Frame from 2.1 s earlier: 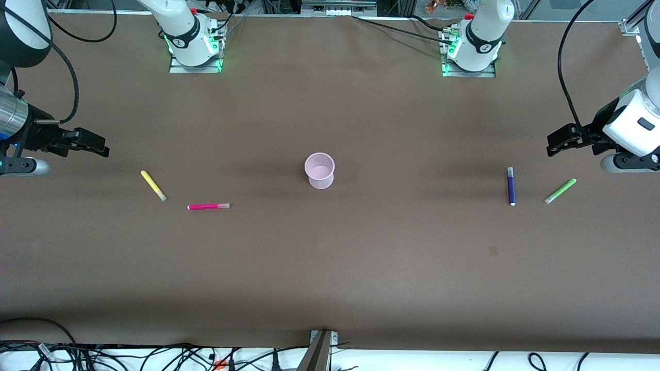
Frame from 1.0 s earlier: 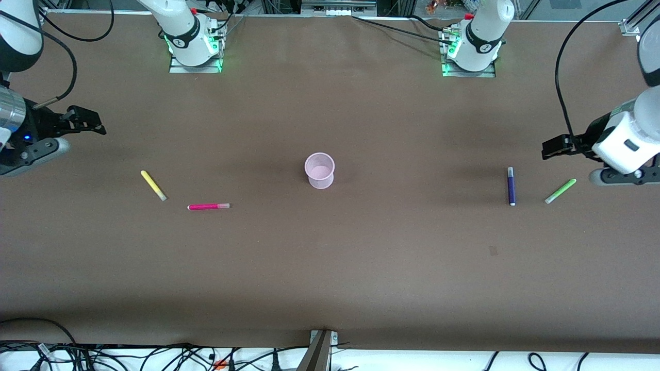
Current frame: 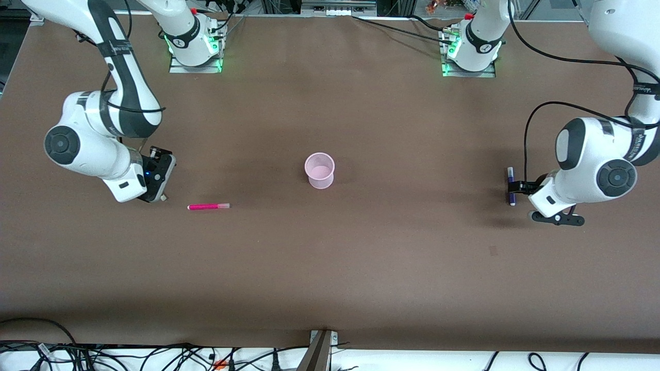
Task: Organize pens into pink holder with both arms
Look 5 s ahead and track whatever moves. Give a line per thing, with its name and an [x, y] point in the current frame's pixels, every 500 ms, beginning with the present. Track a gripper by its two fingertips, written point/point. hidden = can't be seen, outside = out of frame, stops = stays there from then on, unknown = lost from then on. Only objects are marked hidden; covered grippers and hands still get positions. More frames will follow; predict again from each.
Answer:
pink pen: [208, 206] [208, 206] [208, 206] [208, 206] [208, 206] [208, 207] [207, 211] [203, 212] [194, 198] [196, 189] [191, 186]
dark blue pen: [510, 187] [510, 187] [510, 187] [510, 187] [511, 187] [513, 186] [502, 183] [453, 180] [374, 180] [311, 157] [306, 160]
robot's left gripper: [512, 190]/[542, 193] [511, 195]/[540, 200] [503, 198]/[530, 203] [501, 197]/[527, 201] [504, 198]/[518, 200] [507, 199]/[512, 200] [506, 197]/[511, 200] [440, 190]/[445, 193] [364, 186]/[368, 190] [292, 157]/[296, 163] [297, 169]/[299, 175]
robot's right gripper: [158, 193]/[171, 166] [169, 197]/[181, 171] [183, 203]/[190, 177] [187, 214]/[192, 189] [188, 223]/[194, 198] [198, 224]/[206, 201] [199, 222]/[204, 208] [198, 221]/[200, 217] [188, 202]/[190, 197] [187, 188]/[189, 183] [177, 186]/[180, 181]

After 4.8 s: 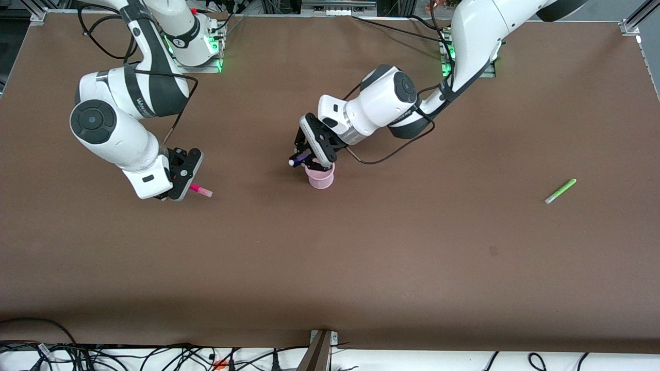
pink pen: [193, 188] [189, 184] [195, 179] [241, 160] [287, 141] [307, 140] [304, 153] [307, 157] [311, 156] stops
dark blue pen: [303, 156] [310, 168] [318, 168] stops
robot's left gripper: [292, 160]/[295, 166] [298, 171]/[301, 177] [287, 151]/[303, 176] [326, 161]/[345, 188] [407, 171]/[429, 193] [462, 173]/[495, 183] [524, 160]/[568, 160] [553, 163]/[598, 158] [547, 164]/[588, 155] [559, 150]/[600, 142] [556, 140]/[597, 136]
robot's right gripper: [180, 187]/[183, 182] [176, 184]/[179, 178] [182, 179]/[185, 174] [232, 148]/[235, 143] [288, 130]/[290, 126] [308, 140]/[309, 137] [297, 155]/[298, 152] [302, 158]/[303, 155] stops

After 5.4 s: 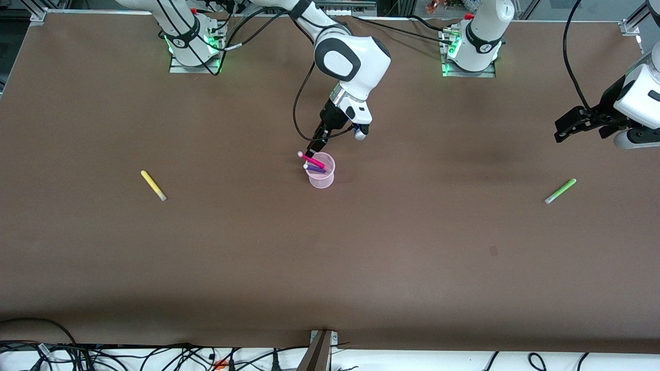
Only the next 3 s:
robot's right gripper: [307, 157]/[309, 152] [307, 158]/[314, 143] [206, 168]/[239, 149] [124, 184]/[163, 174] [78, 184]/[119, 179] [26, 173]/[67, 174] [3, 123]/[47, 126]

